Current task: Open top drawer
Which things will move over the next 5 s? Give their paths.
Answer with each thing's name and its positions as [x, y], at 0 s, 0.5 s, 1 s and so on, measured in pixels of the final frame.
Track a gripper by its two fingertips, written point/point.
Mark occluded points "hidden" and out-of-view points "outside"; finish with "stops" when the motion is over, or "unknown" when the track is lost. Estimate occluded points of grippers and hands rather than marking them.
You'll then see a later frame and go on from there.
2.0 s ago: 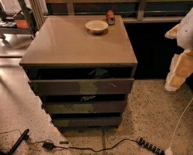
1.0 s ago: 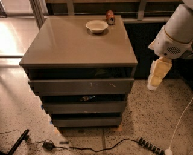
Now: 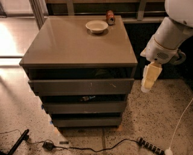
robot gripper: [141, 54]/[144, 91] [133, 64]/[139, 96] [125, 77]/[134, 106] [122, 80]/[133, 108] [120, 77]/[129, 103] [119, 76]/[128, 103] [118, 76]/[127, 102] [115, 72]/[124, 97] [112, 73]/[121, 96] [111, 73]/[120, 97] [110, 75]/[120, 99]

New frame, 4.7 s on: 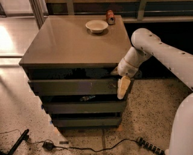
grey top drawer: [81, 79] [81, 79] [81, 79] [81, 80] [81, 82] [81, 85] [81, 85] [81, 86] [80, 87] [80, 88] [80, 89]
green chip bag: [99, 75] [99, 75] [99, 75] [99, 76] [99, 78] [99, 81] [99, 81] [100, 84] [100, 84] [100, 85] [100, 87]
robot gripper: [111, 74]/[120, 98] [110, 75]/[119, 99] [110, 76]/[119, 100] [110, 77]/[121, 103] [110, 81]/[123, 108] [111, 84]/[125, 110] [111, 84]/[125, 111] [111, 86]/[127, 114] [111, 87]/[127, 115] [112, 88]/[129, 117] [112, 90]/[130, 119]

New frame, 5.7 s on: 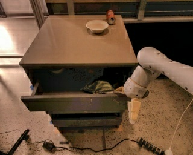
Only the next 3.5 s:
grey top drawer: [80, 90] [80, 92] [79, 95] [79, 97] [79, 99] [79, 100] [79, 101] [79, 101]
green chip bag: [100, 88] [100, 92] [100, 95] [100, 98] [100, 100] [100, 101] [100, 103] [100, 104]
small white bowl: [56, 66] [55, 69] [55, 72] [54, 75] [54, 76] [53, 77] [53, 78] [53, 79]
blue chip bag: hidden hidden hidden [85, 72] [85, 74] [85, 75] [84, 76] [84, 77]
robot gripper: [114, 91]/[132, 123] [116, 96]/[136, 129] [118, 101]/[140, 135] [120, 104]/[143, 141] [121, 107]/[145, 145] [121, 108]/[146, 147] [122, 110]/[147, 149] [122, 111]/[148, 150]

